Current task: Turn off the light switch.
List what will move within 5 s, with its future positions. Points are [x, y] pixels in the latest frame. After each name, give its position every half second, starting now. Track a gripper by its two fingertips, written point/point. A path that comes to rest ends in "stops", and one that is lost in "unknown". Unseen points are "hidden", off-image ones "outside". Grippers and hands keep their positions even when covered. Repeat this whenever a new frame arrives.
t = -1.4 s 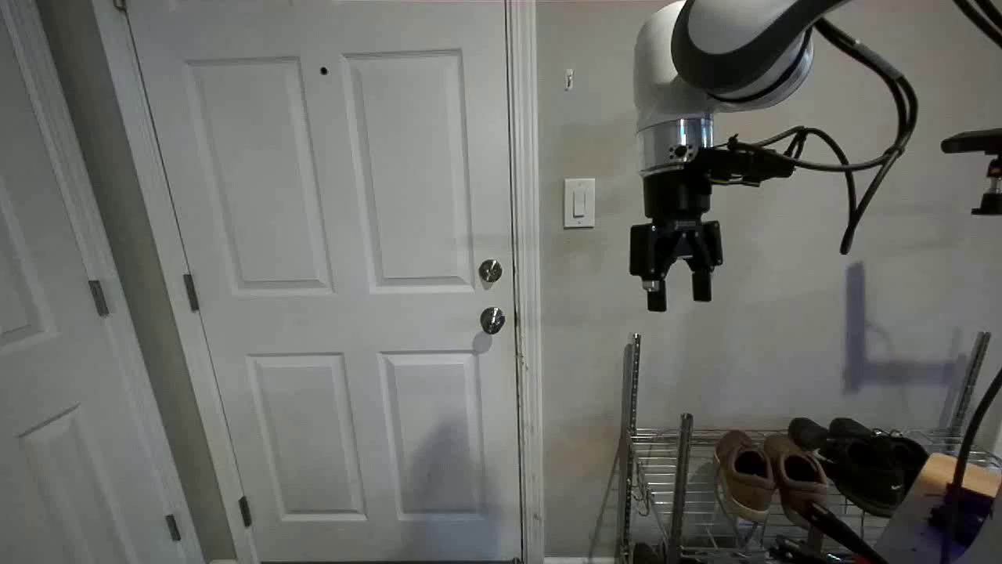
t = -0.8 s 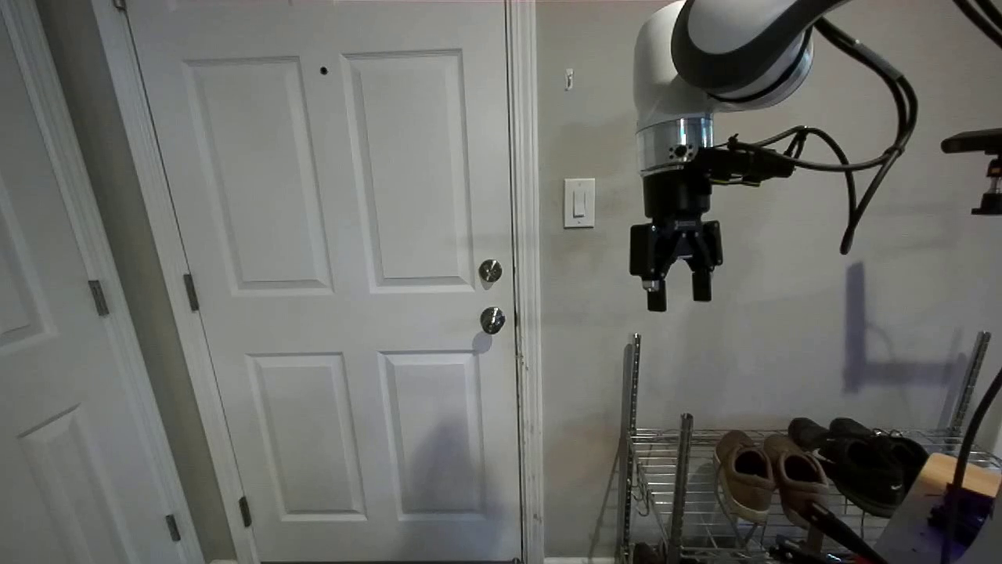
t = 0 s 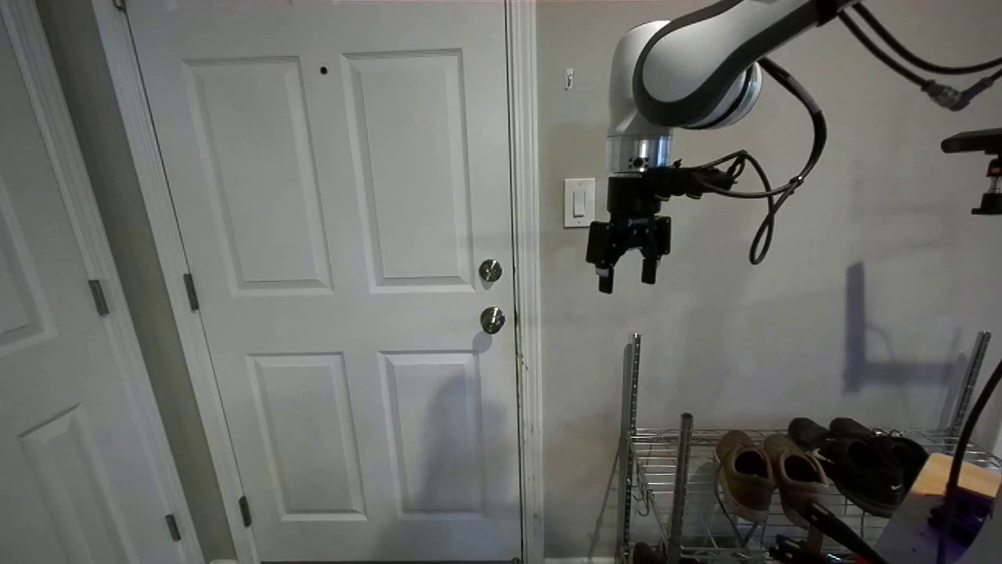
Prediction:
black two-finger gripper: [606, 290]/[648, 282] [590, 271]/[631, 263] [573, 253]/[613, 244] [561, 236]/[598, 227] [565, 227]/[590, 221] [568, 217]/[581, 214] [571, 212]/[577, 211] [575, 214]/[579, 212] stops

